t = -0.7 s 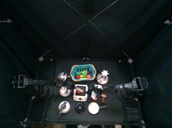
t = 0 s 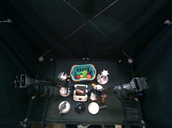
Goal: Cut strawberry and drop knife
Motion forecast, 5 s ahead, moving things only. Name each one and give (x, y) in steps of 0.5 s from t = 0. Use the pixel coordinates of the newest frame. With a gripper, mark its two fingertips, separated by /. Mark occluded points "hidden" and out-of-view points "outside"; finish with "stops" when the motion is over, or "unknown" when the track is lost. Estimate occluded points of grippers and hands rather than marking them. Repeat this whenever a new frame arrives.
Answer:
left gripper: (66, 94)/(76, 89) (66, 92)/(75, 89) (65, 91)/(75, 88) stops

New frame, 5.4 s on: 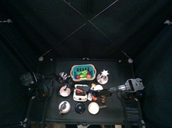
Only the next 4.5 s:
red toy strawberry half: (79, 92) (79, 92) (79, 92) (78, 92) (78, 92) (79, 93) (73, 103) stops
red toy strawberry half: (80, 91) (80, 91) (80, 91) (79, 91) (79, 91) (80, 90) (81, 83) stops

